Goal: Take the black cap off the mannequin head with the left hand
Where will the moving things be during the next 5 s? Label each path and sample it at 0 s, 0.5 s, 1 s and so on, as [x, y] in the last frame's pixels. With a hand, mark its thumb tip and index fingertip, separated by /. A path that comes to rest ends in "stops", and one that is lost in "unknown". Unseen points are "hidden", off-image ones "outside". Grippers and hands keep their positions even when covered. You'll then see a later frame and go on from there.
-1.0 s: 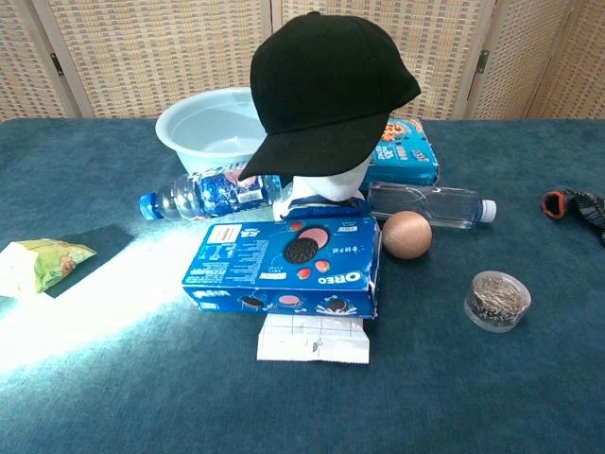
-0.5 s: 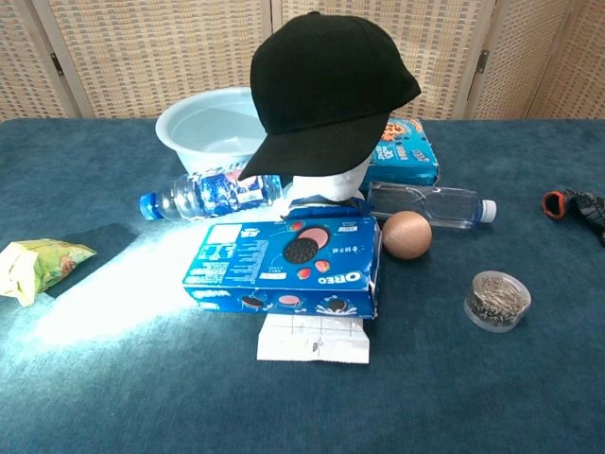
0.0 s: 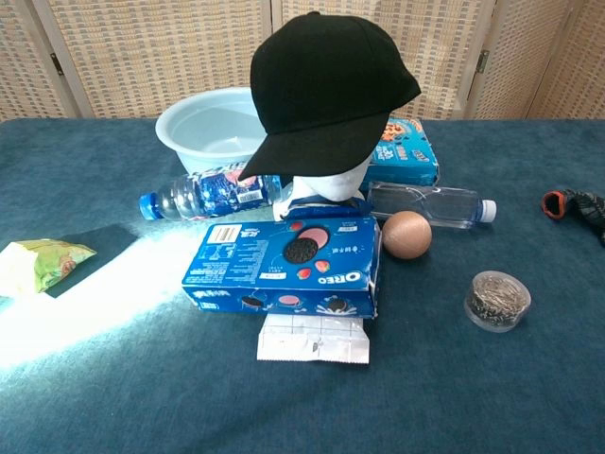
black baseball cap: [328, 96] [328, 96] [328, 96] [328, 96] [328, 96] [328, 95] [330, 94] [331, 91] [332, 86] [331, 78] [332, 63]
left robot hand: outside [74, 231]/[132, 138] [172, 221]/[210, 138] [216, 216]/[245, 142] [240, 199]/[262, 140] [254, 184]/[275, 135] [261, 177]/[279, 132] [265, 166]/[273, 136] [263, 151]/[261, 133] [260, 130]/[252, 117] [266, 98]/[249, 88]

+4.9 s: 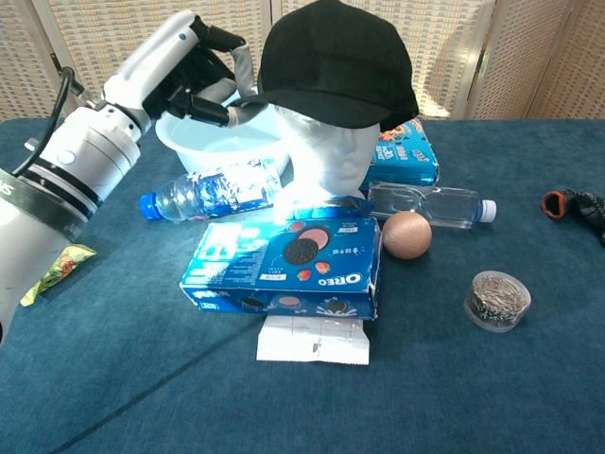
black baseball cap: [333, 66] [328, 52] [321, 24] [272, 5] [173, 8] [85, 21] [34, 59] [38, 131] [50, 149] [49, 162] [50, 178]
left robot hand: [266, 105]/[250, 96] [269, 71]/[246, 57] [272, 27]/[248, 21] [273, 0]/[249, 0] [117, 0]/[95, 0] [15, 7]/[0, 0] outside outside [0, 174]/[2, 157] [0, 194]/[29, 139] outside

